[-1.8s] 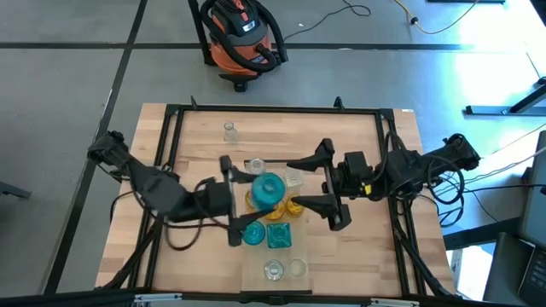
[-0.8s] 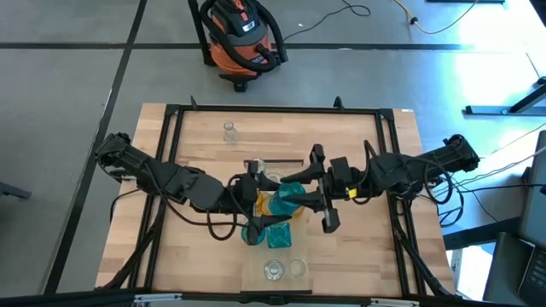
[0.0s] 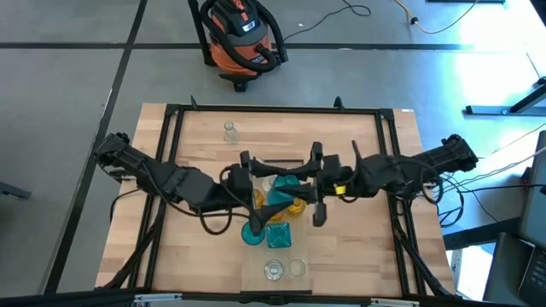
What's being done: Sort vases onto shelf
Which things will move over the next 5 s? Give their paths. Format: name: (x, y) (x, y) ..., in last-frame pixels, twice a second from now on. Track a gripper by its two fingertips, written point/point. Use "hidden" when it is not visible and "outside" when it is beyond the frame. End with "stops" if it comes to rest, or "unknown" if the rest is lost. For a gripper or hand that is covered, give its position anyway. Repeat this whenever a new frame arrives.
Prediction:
round teal glass vase: (283, 191) (312, 213) (315, 227) (308, 233) (302, 235) stops
robot's left gripper: (286, 168)/(293, 199) (257, 155)/(263, 185) (240, 159)/(245, 189) (237, 160)/(243, 189) (237, 159)/(243, 188) (237, 160)/(243, 188) (238, 160)/(243, 189) (238, 156)/(245, 182) (211, 124)/(224, 142) (215, 120)/(225, 129) (221, 115)/(231, 119)
robot's right gripper: (276, 183)/(277, 177) (301, 198)/(302, 191) (314, 217)/(316, 211) (301, 230)/(303, 225) (293, 230)/(295, 224) (289, 232)/(292, 225) (288, 233)/(292, 224) (298, 216)/(303, 207) (323, 180)/(330, 168) (320, 158)/(328, 148) (322, 146)/(331, 136)

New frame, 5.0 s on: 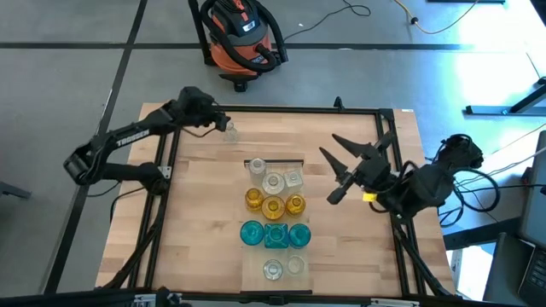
small clear glass vase: (230, 132) (230, 132) (230, 132) (225, 135) (220, 186) (214, 237) (209, 288) (222, 282) (235, 276) (247, 269) (249, 270)
robot's left gripper: (221, 115)/(231, 119) (221, 123)/(229, 126) (226, 129)/(230, 131) (222, 132)/(223, 133) (210, 157)/(211, 158) (192, 217)/(192, 217) (203, 281)/(203, 281) (220, 266)/(220, 267) (236, 260)/(237, 260) (244, 264)/(244, 265) (248, 268)/(249, 268)
robot's right gripper: (322, 146)/(331, 136) (337, 134)/(346, 124) (337, 134)/(346, 125) (336, 135)/(345, 126) (334, 139)/(342, 130) (334, 139)/(342, 130) (329, 145)/(337, 135) (324, 153)/(331, 143) (334, 158)/(340, 147) stops

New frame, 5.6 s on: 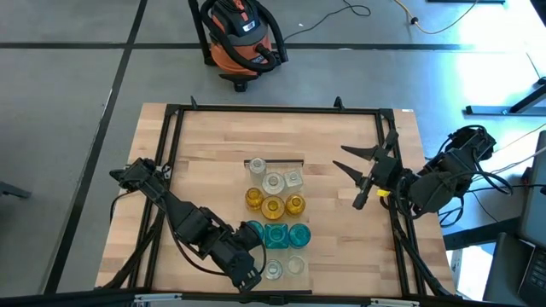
robot's left gripper: (250, 265)/(252, 268) (251, 267)/(252, 271) (250, 263)/(255, 272) (250, 258)/(255, 268) (217, 191)/(222, 204) (201, 173)/(206, 182) (189, 145)/(192, 151) (191, 149)/(193, 154) (179, 151)/(179, 158) (128, 122)/(123, 141) (123, 113)/(118, 131)
robot's right gripper: (335, 159)/(341, 148) (335, 159)/(341, 148) (335, 161)/(340, 150) (335, 161)/(340, 151) (369, 167)/(370, 158) (394, 151)/(394, 151) (366, 125)/(366, 125) (350, 106)/(350, 106) (345, 104)/(345, 104) (342, 106)/(342, 106) (341, 108)/(341, 108)

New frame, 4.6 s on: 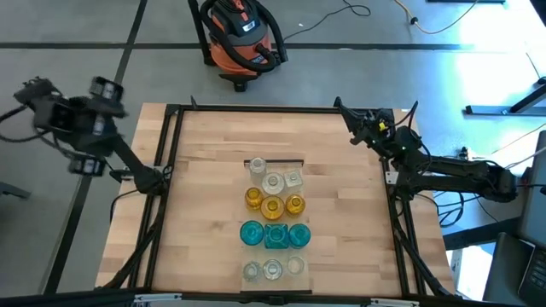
robot's left gripper: (124, 119)/(119, 138) (118, 113)/(113, 130) (135, 119)/(129, 131) (164, 149)/(158, 158) (193, 193)/(187, 200) (205, 197)/(200, 203) stops
robot's right gripper: (341, 107)/(341, 107) (341, 108)/(341, 108) (338, 110)/(338, 110) (330, 119)/(330, 119) (331, 140)/(331, 140) (337, 150)/(337, 150) (341, 147)/(341, 147) (341, 147)/(341, 147) (350, 159)/(350, 159) (353, 182)/(353, 182) (353, 185)/(353, 185)

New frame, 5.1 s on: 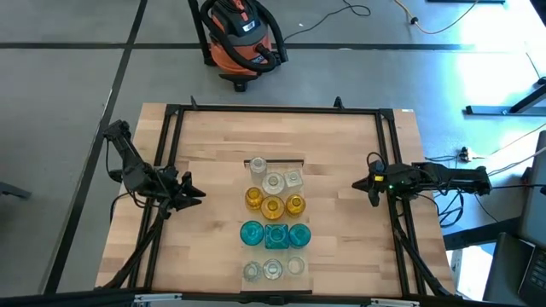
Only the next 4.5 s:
robot's left gripper: (205, 196)/(202, 202) (210, 192)/(208, 199) (215, 160)/(217, 165) (217, 170)/(215, 179) stops

